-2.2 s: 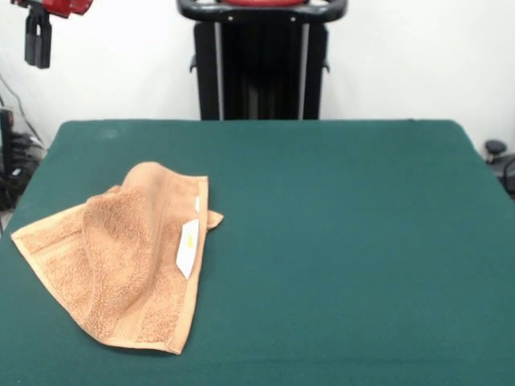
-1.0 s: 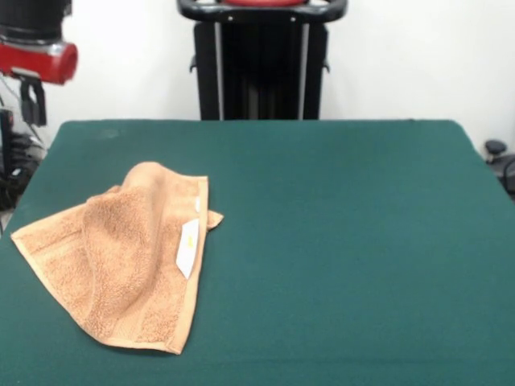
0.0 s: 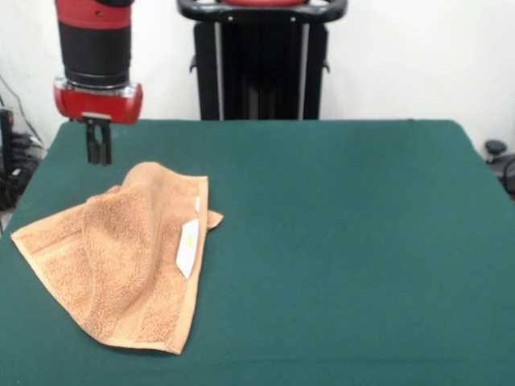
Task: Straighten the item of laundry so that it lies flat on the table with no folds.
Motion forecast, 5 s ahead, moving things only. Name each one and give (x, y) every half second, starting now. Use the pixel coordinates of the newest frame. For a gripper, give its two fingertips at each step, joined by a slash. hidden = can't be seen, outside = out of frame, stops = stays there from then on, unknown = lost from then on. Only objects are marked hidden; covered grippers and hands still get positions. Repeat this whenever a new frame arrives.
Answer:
gripper: (103, 163)/(103, 163) (137, 178)/(137, 178) (144, 179)/(144, 179) (163, 195)/(163, 195) (171, 216)/(171, 216) (170, 217)/(170, 217) (170, 217)/(170, 217) (169, 218)/(169, 218) (169, 219)/(169, 219) (168, 218)/(168, 218) (164, 213)/(164, 213)

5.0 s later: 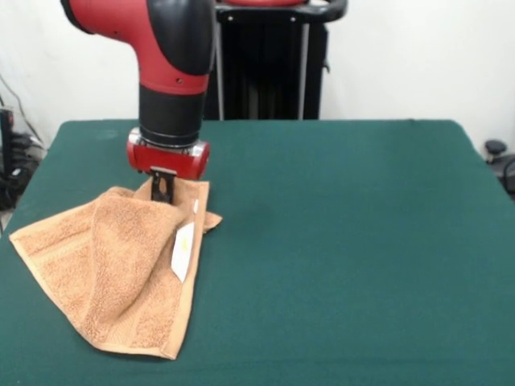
gripper: (164, 213)/(164, 213) (125, 188)/(125, 188) (83, 168)/(83, 168) (93, 170)/(93, 170) (117, 164)/(117, 164) (137, 161)/(137, 161) (161, 167)/(161, 167) (194, 180)/(194, 180) (214, 191)/(214, 191) (205, 199)/(205, 199) (187, 196)/(187, 196)

